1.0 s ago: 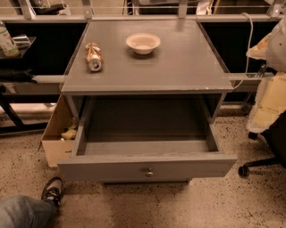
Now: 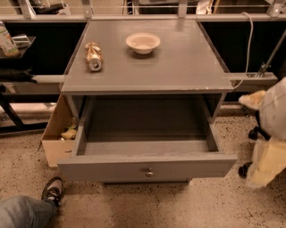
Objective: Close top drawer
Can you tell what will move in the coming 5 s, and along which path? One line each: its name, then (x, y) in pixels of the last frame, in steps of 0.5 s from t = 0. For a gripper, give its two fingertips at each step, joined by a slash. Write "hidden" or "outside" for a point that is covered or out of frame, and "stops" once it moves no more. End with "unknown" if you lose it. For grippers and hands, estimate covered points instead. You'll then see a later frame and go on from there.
robot gripper: (240, 100)/(251, 186) (232, 136)/(250, 222) (231, 147)/(250, 226) (222, 169)/(235, 225) (213, 191)/(219, 222) (205, 204)/(207, 216) (201, 199)/(202, 207) (196, 192)/(197, 198) (189, 183)/(190, 189) (186, 179)/(187, 185) (186, 179)/(187, 185)

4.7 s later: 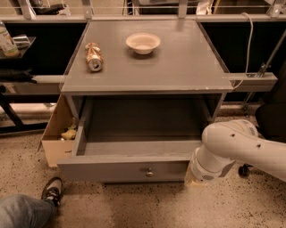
gray wooden drawer: (147, 139) (147, 139) (147, 135) (147, 131) (147, 131) (147, 130) (146, 126) (146, 121) (146, 121) (146, 121) (146, 117)
robot gripper: (186, 179)/(187, 185) (186, 179)/(187, 185) (186, 170)/(191, 197) (185, 161)/(194, 210) (185, 159)/(190, 197) (182, 161)/(184, 174) (182, 152)/(185, 177) (182, 141)/(187, 187) (178, 144)/(181, 175) (173, 148)/(175, 157) (172, 137)/(176, 161)

